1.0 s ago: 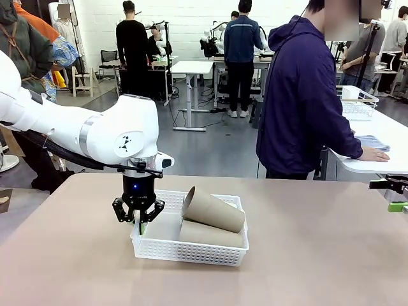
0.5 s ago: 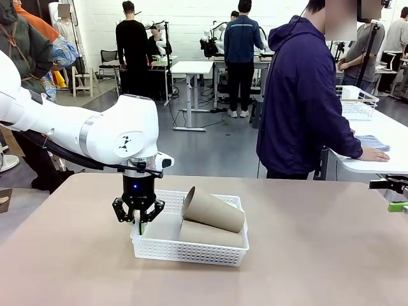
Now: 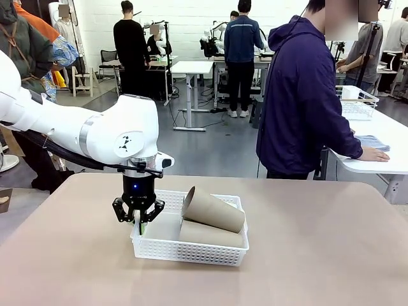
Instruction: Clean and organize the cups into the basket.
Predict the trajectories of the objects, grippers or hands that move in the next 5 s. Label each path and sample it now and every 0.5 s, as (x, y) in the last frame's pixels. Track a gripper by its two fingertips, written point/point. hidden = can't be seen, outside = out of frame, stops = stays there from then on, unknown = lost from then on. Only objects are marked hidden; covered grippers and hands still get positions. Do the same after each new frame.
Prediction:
white perforated plastic basket: (190, 229) (190, 229) (190, 229) (190, 229) (190, 229) (137, 219) (85, 216) (73, 213) (78, 212) stops
brown paper cup: (212, 210) (212, 210) (212, 210) (212, 210) (212, 210) (160, 200) (106, 196) (94, 194) stops
brown paper cup: (210, 238) (210, 238) (210, 238) (210, 238) (210, 238) (157, 226) (99, 222) (84, 219) stops
robot's left gripper: (141, 232)/(138, 232) (141, 232)/(139, 232) (141, 232)/(139, 232) (141, 232)/(139, 232) (141, 232)/(139, 232) (102, 226)/(100, 226) (23, 229)/(21, 229) (25, 220)/(23, 220) (35, 218)/(25, 217) (42, 214)/(18, 212) (44, 213)/(13, 211)

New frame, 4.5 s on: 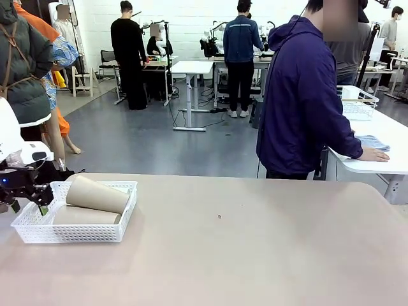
robot's left gripper: (42, 214)/(18, 212) (44, 213)/(13, 211) (36, 215)/outside (10, 196)/outside (13, 198)/outside outside outside outside stops

